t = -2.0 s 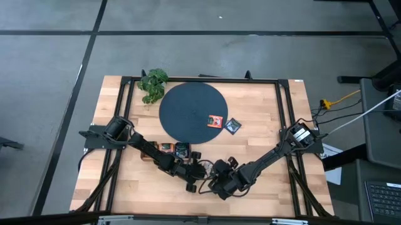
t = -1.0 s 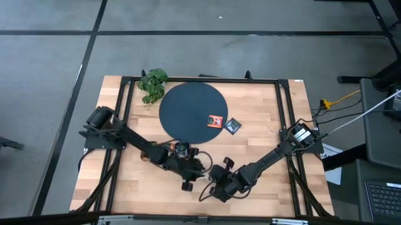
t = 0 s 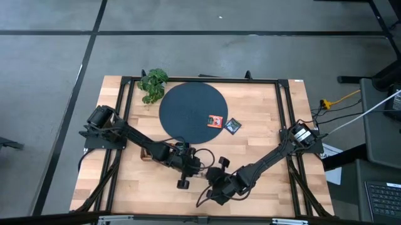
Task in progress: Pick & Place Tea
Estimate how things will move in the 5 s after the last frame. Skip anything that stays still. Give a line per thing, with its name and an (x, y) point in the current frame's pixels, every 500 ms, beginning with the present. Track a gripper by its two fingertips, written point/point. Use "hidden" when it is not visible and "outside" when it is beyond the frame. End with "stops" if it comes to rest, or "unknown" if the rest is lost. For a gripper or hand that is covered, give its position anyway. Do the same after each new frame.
brown tea packet: (200, 174) (194, 168) (189, 163) (189, 163) (188, 164) (187, 165) (187, 166) (188, 166) (188, 166) (187, 166) (165, 160)
robot's left gripper: (198, 173)/(198, 174) (194, 175)/(194, 175) (186, 161)/(186, 161) (185, 164)/(185, 165) (185, 165)/(185, 165) (185, 164)/(185, 166) (185, 164)/(185, 166) (188, 163)/(187, 165) (189, 165)/(188, 167) (188, 165)/(188, 165) (168, 158)/(168, 158)
robot's right gripper: (205, 176)/(206, 174) (208, 181)/(211, 175) (194, 176)/(197, 169) (184, 171)/(187, 164) (186, 166)/(186, 166) (188, 167)/(188, 167) (189, 168)/(189, 168) (188, 170)/(188, 169) (188, 170)/(188, 170) (189, 172)/(190, 169) (191, 172)/(193, 168)

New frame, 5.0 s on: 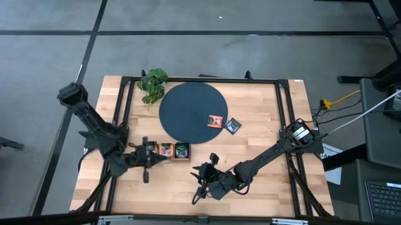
brown tea packet: (165, 160) (153, 154) (151, 153) (150, 153) hidden hidden hidden hidden hidden hidden hidden
dark blue tea packet: (232, 126) (232, 126) (232, 126) (232, 126) (232, 126) (232, 126) (232, 126) (232, 126) (227, 132) (218, 153) (216, 175)
robot's left gripper: (168, 158)/(168, 158) (157, 149)/(157, 149) (155, 149)/(155, 149) (155, 146)/(156, 149) (158, 152)/(159, 157) (176, 156)/(175, 159) (188, 163)/(187, 164) (183, 163)/(183, 163) (183, 163)/(183, 163) (184, 164)/(184, 165) (197, 178)/(197, 178)
robot's right gripper: (191, 172)/(193, 168) (191, 172)/(193, 168) (191, 172)/(193, 168) (191, 172)/(193, 168) (192, 172)/(194, 167) (218, 153)/(221, 149) (230, 134)/(231, 134) (238, 132)/(238, 132) (231, 136)/(231, 136) (224, 162)/(224, 162) (217, 180)/(217, 180)

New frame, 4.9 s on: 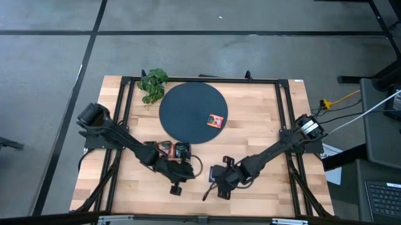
dark blue tea packet: (216, 174) (217, 175) (216, 175) (215, 176) (215, 175) (214, 175) (212, 177) (208, 178) (206, 176) hidden hidden
robot's left gripper: (194, 176)/(194, 177) (207, 176)/(207, 176) (212, 179)/(212, 179) (208, 180)/(208, 181) (208, 180)/(208, 180) (209, 180)/(209, 180) (206, 181)/(205, 183) (203, 168)/(203, 176) (205, 171)/(204, 177) (200, 174)/(200, 174) (182, 160)/(182, 160)
robot's right gripper: (217, 180)/(217, 180) (227, 175)/(228, 175) (229, 178)/(230, 176) (224, 183)/(227, 178) (217, 184)/(222, 178) (217, 177)/(217, 177) (217, 178)/(217, 178) (212, 180)/(212, 180) (210, 177)/(210, 177) stops

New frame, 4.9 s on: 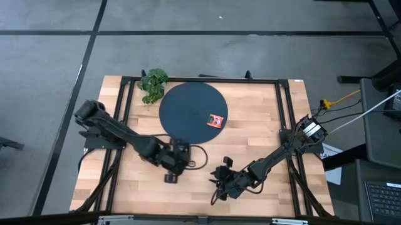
robot's left gripper: (186, 163)/(186, 163) (179, 152)/(179, 152) (178, 150)/(178, 150) (179, 149)/(179, 150) (178, 150)/(178, 156) (185, 149)/(185, 156) (190, 143)/(190, 149) stops
robot's right gripper: (209, 180)/(211, 174) (209, 179)/(210, 173) (209, 179)/(210, 173) (208, 178)/(210, 172) (207, 155)/(210, 149) (207, 135)/(209, 132) (216, 133)/(218, 129) (218, 130)/(219, 122) (218, 128)/(220, 120) (218, 129)/(219, 123) (218, 126)/(218, 125)

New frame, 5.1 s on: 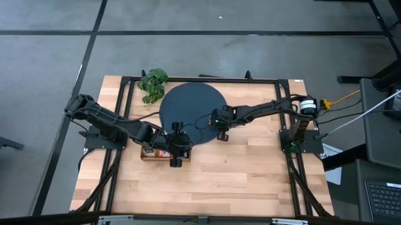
red tea packet: (215, 121) (217, 123) (221, 119) (219, 117) (213, 118) (208, 123) (195, 130) (181, 140) (167, 151) stops
robot's left gripper: (191, 142)/(191, 148) (195, 139)/(196, 145) (203, 123)/(206, 128) (207, 113)/(211, 115) (208, 112)/(211, 115) (210, 121)/(210, 121) (195, 129)/(195, 129) (176, 150)/(176, 150) (166, 152)/(166, 152) stops
robot's right gripper: (218, 126)/(219, 125) (221, 130)/(221, 129) (226, 123)/(226, 122) (222, 121)/(223, 120) (217, 120)/(217, 120) (214, 125)/(214, 123) (218, 143)/(219, 138) (232, 151)/(234, 146) (237, 152)/(239, 147) stops

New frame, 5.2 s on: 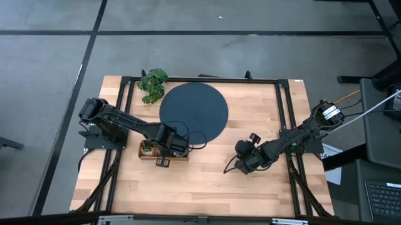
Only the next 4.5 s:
robot's left gripper: (169, 149)/(168, 152) (183, 149)/(182, 153) (189, 152)/(188, 156) (189, 149)/(189, 154) (191, 152)/(192, 156) (192, 156)/(192, 160) (170, 150)/(169, 154) (159, 145)/(157, 149) (152, 146)/(151, 150) (151, 153)/(149, 157)
robot's right gripper: (237, 151)/(239, 147) (232, 158)/(234, 153) (244, 170)/(241, 165) (257, 169)/(253, 164) (260, 165)/(256, 160) (260, 164)/(256, 159) (260, 164)/(256, 159) (258, 161)/(255, 156) (256, 158)/(253, 152) (253, 155)/(251, 149)

